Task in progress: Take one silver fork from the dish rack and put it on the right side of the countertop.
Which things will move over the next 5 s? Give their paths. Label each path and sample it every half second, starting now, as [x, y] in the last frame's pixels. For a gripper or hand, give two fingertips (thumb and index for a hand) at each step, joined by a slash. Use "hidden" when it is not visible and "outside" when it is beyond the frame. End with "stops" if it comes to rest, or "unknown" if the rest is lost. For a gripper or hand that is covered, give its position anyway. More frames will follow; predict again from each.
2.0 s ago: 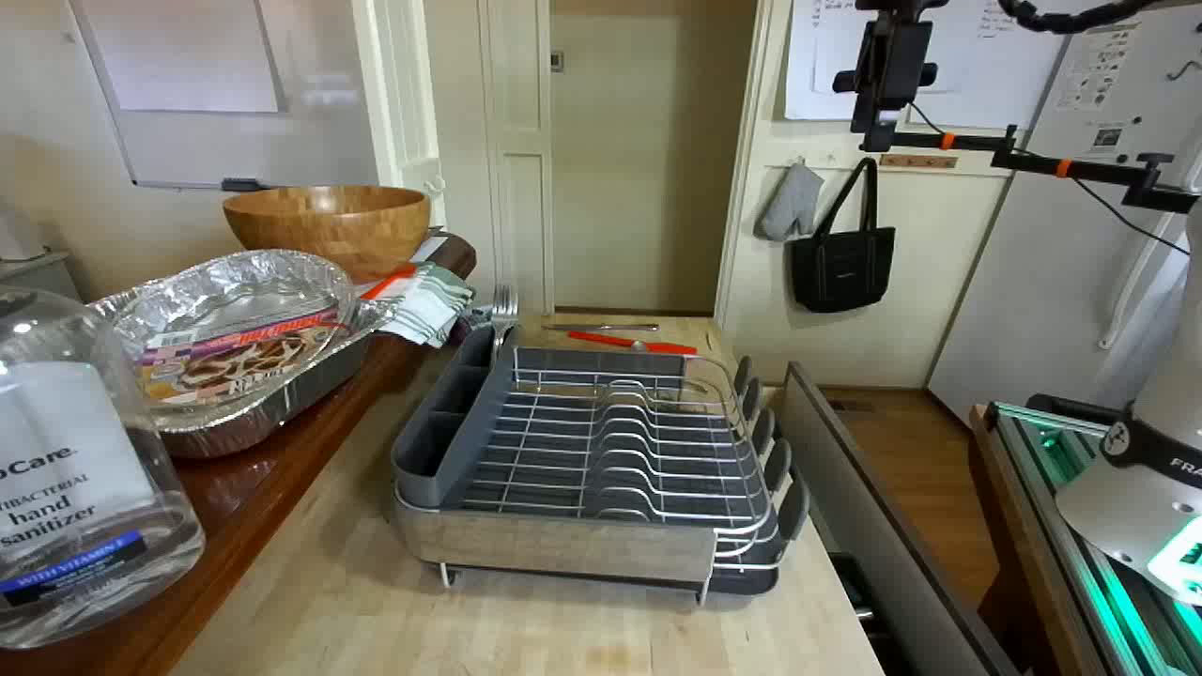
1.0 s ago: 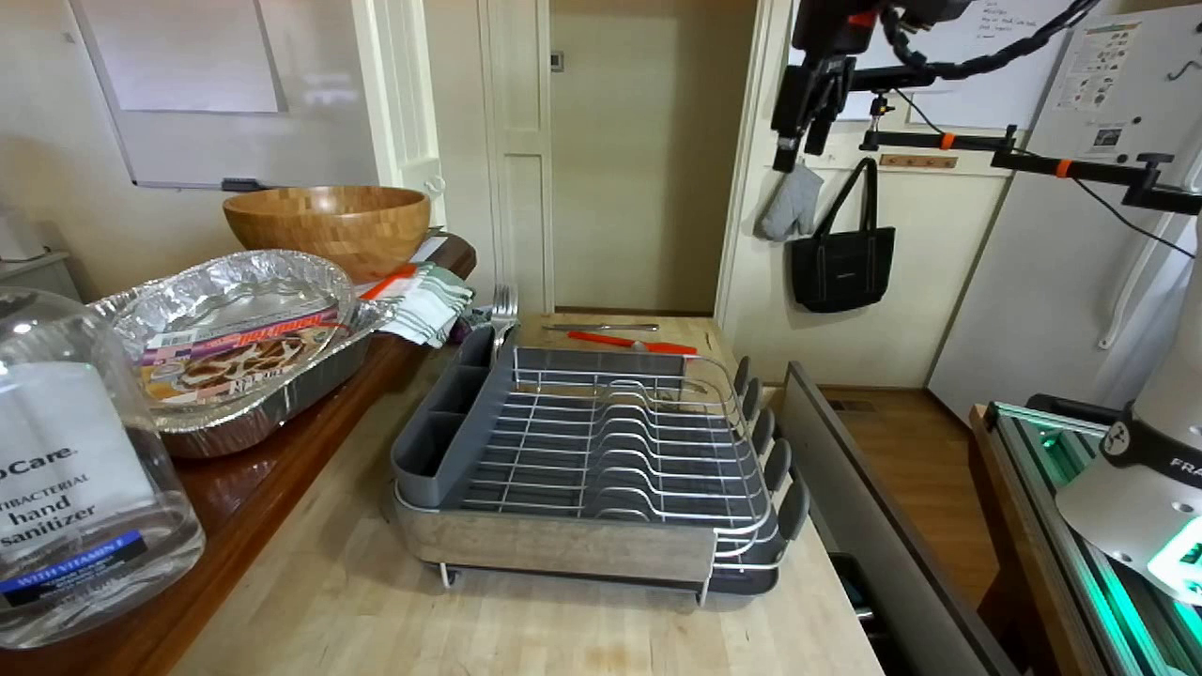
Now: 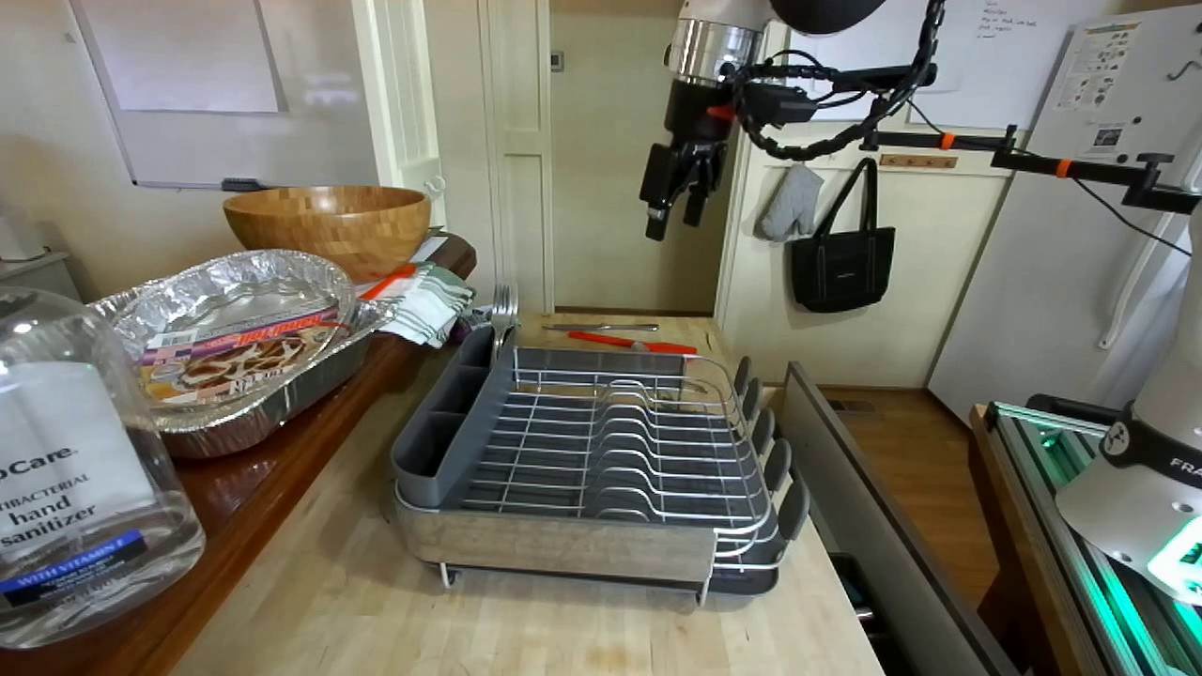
gripper: [689, 224]/[657, 238] [686, 224]/[654, 238] [637, 211]/[612, 224] [604, 239]/[586, 254] [569, 261]/[559, 280] [542, 265]/[534, 287] [524, 272]/[514, 294] [507, 278]/[497, 301] [502, 282]/[492, 304] [500, 282]/[489, 305] [492, 296]/[482, 318]

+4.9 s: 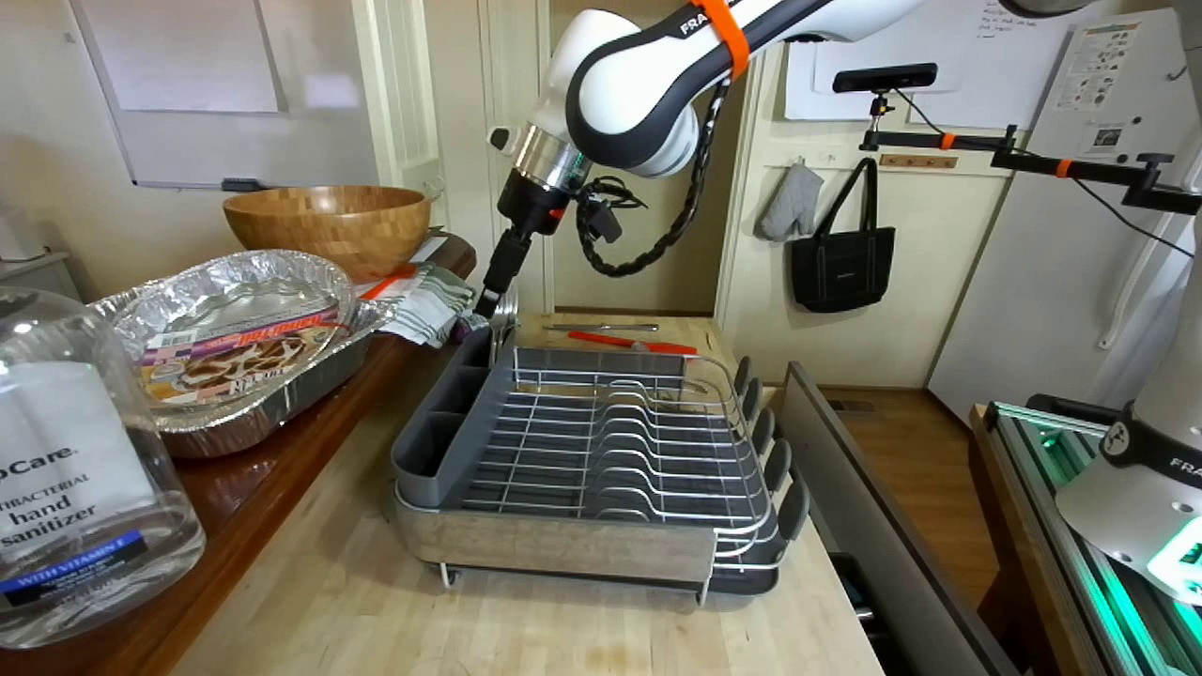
gripper: [495, 291]/[484, 313] [487, 288]/[477, 310] [485, 270]/[474, 292] [494, 270]/[482, 293] [495, 281]/[483, 305] [496, 290]/[485, 315] [505, 303]/[495, 328] [504, 307]/[499, 319] [502, 306]/[501, 308] [504, 302]/[503, 305] [506, 283]/[504, 285]

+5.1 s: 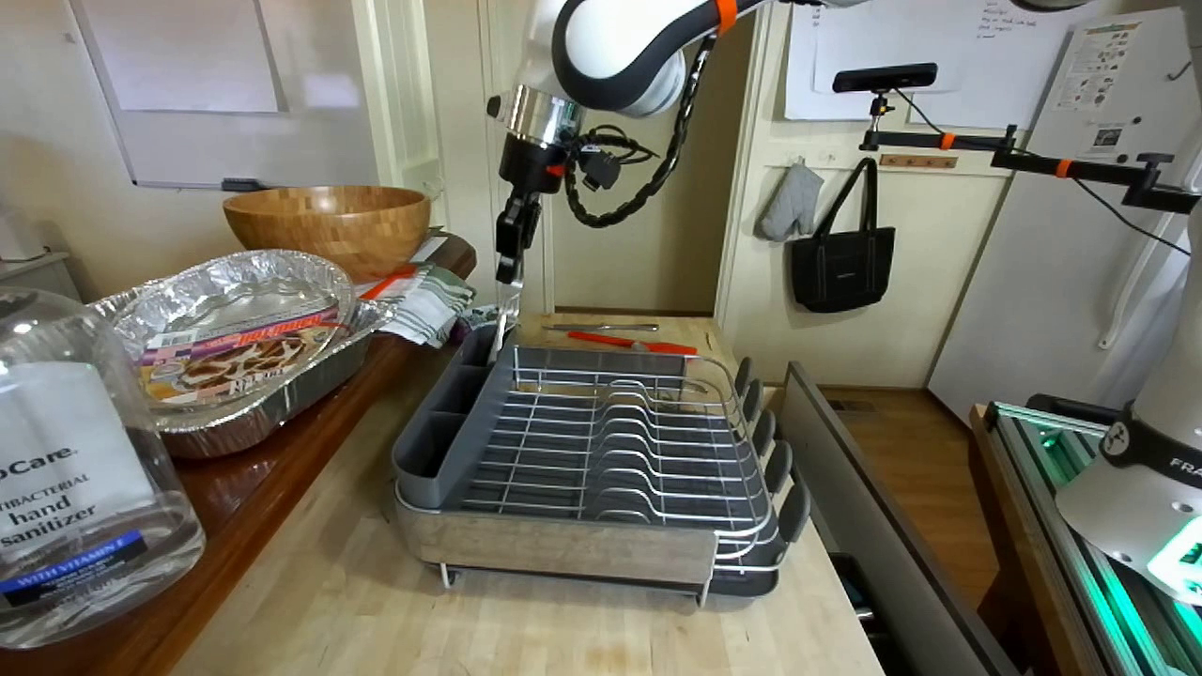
silver fork: [501, 319] [523, 290] [545, 261] [575, 237] [617, 242] [652, 260] [679, 282] [703, 313] [713, 330] [701, 338] [689, 342]
human hand: outside outside outside outside outside outside outside outside [154, 263]/[165, 276] [114, 242]/[125, 260] outside
gripper: [507, 279]/[505, 281] [522, 237]/[520, 238] [549, 204]/[548, 206] [582, 180]/[581, 181] [620, 187]/[619, 188] [653, 212]/[652, 214] [676, 235]/[675, 236] [698, 266]/[696, 268] [709, 286]/[707, 288] [704, 292]/[702, 294] [689, 299]/[686, 301]

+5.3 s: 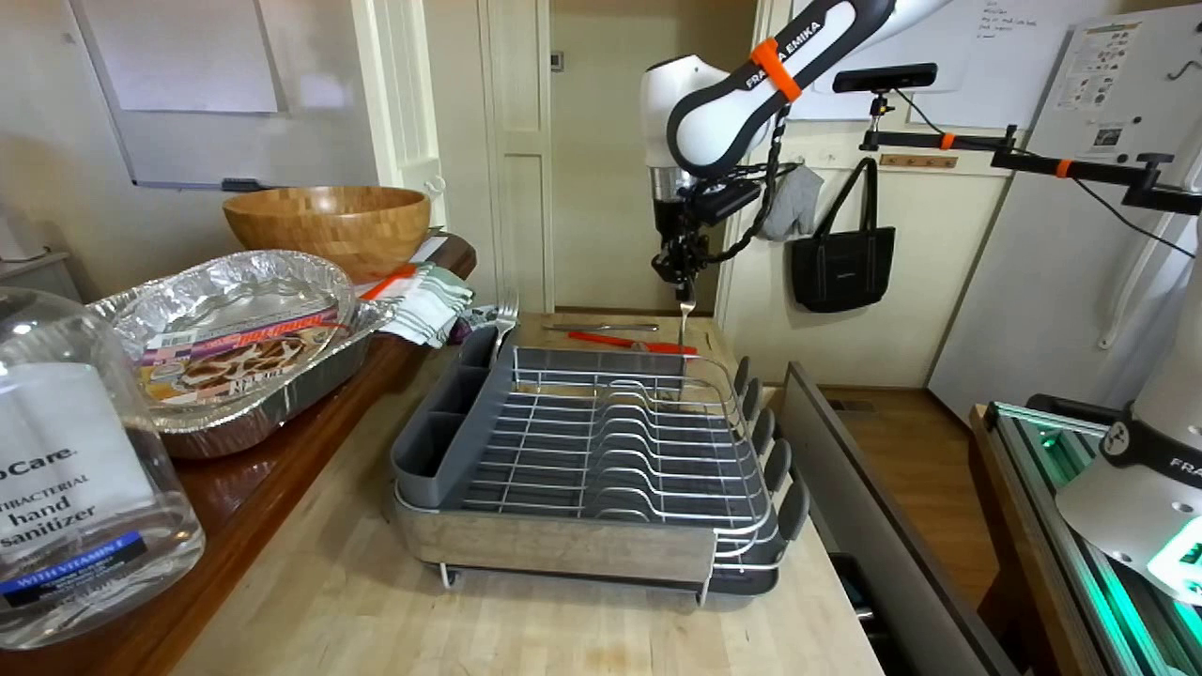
silver fork: [684, 342] [682, 342] [682, 342] [682, 342] [682, 342] [682, 342] [679, 343] [684, 357] [687, 381] stops
gripper: [686, 297]/[683, 299] [684, 297]/[681, 299] [683, 297]/[680, 299] [683, 297]/[680, 299] [685, 297]/[683, 299] [683, 297]/[680, 299] [680, 297]/[677, 299] [672, 308]/[669, 310] [682, 370]/[679, 372] [674, 366]/[671, 369] [665, 342]/[653, 350]

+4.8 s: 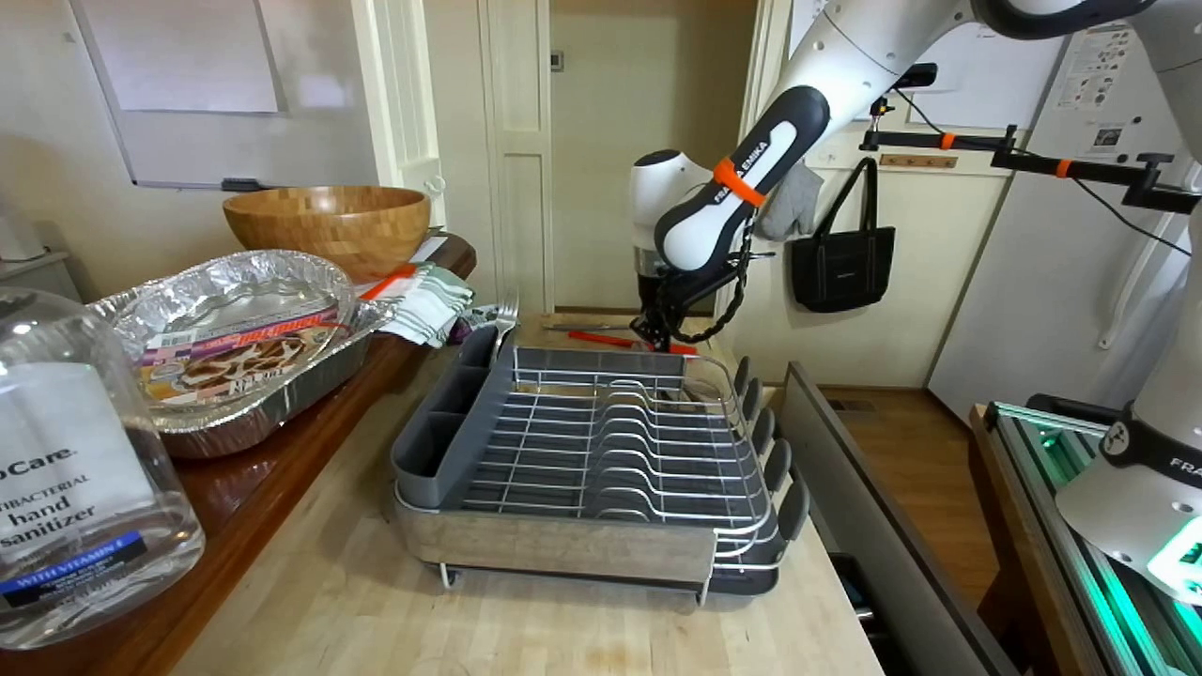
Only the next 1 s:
gripper: [665, 352]/[660, 355] [661, 326]/[638, 340] [650, 276]/[612, 289]

